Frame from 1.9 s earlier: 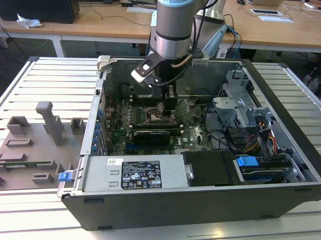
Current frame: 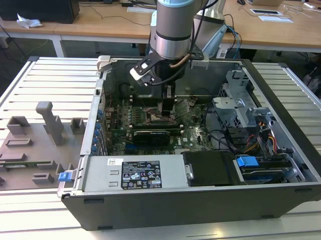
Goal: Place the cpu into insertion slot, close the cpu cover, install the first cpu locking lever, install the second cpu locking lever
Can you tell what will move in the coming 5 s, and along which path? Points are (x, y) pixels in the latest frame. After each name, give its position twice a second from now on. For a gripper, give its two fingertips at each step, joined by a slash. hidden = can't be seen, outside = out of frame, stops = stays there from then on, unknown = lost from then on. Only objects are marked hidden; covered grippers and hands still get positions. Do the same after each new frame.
silver cpu chip: (165, 110) (163, 111) (161, 112) (159, 112) stops
gripper: (166, 115)/(166, 105) (167, 115)/(165, 105) (164, 116)/(162, 105) (158, 117)/(157, 106) (158, 118)/(157, 108) (158, 119)/(157, 109) (159, 120)/(158, 110) stops

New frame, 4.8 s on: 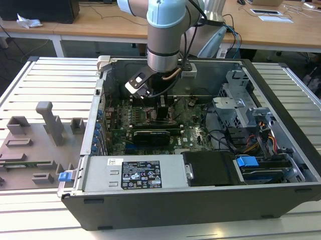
gripper: (160, 122)/(158, 111) (160, 122)/(158, 111) (159, 122)/(158, 110) (158, 121)/(157, 110) (158, 118)/(157, 107) (159, 114)/(157, 104) (159, 105)/(158, 101) (159, 97)/(159, 97) (160, 88)/(160, 88) (160, 82)/(160, 81) (161, 75)/(161, 75)

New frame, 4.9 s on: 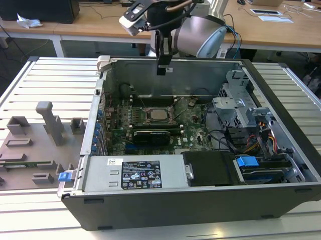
gripper: (161, 76)/(161, 76) (161, 71)/(161, 71) (161, 71)/(161, 71) (161, 71)/(161, 71) (161, 71)/(161, 71) (164, 73)/(164, 72) (170, 73)/(170, 73) (175, 74)/(175, 74) (176, 74)/(176, 74) stops

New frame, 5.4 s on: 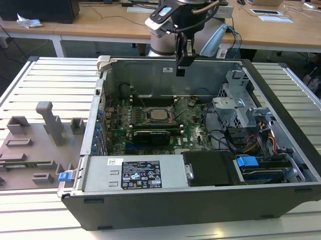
gripper: (179, 76)/(179, 76) (180, 77)/(180, 77) (179, 79)/(179, 79) (179, 81)/(179, 81) (179, 83)/(179, 83) (179, 84)/(179, 84) (179, 86)/(179, 86) (179, 88)/(179, 87) (184, 88)/(184, 88) (193, 89)/(193, 88) (201, 89)/(201, 89)

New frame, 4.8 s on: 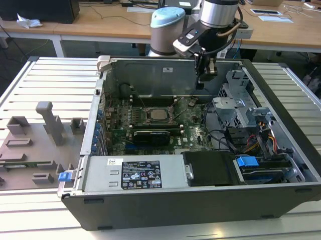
gripper: (199, 89)/(199, 89) (205, 89)/(205, 89) (210, 89)/(210, 89) (211, 90)/(211, 90) (208, 94)/(208, 94) (207, 96)/(207, 96) (206, 98)/(206, 97) (206, 99)/(206, 99) (205, 100)/(205, 100) (205, 102)/(205, 102) (204, 103)/(204, 103)

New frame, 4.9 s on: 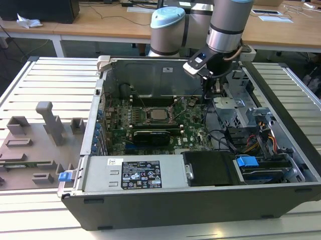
metal cpu cover: (181, 108) (181, 108) (181, 108) (181, 108) (180, 108) (180, 108) (178, 107) (175, 106) (173, 106) (171, 106) (165, 109)
gripper: (204, 103)/(204, 103) (204, 105)/(204, 105) (203, 106)/(203, 106) (203, 107)/(203, 106) (199, 107)/(199, 106) (193, 107)/(193, 107) (188, 107)/(188, 107) (184, 107)/(184, 107) (181, 107)/(181, 107) (178, 107)/(178, 107) (175, 107)/(175, 107)

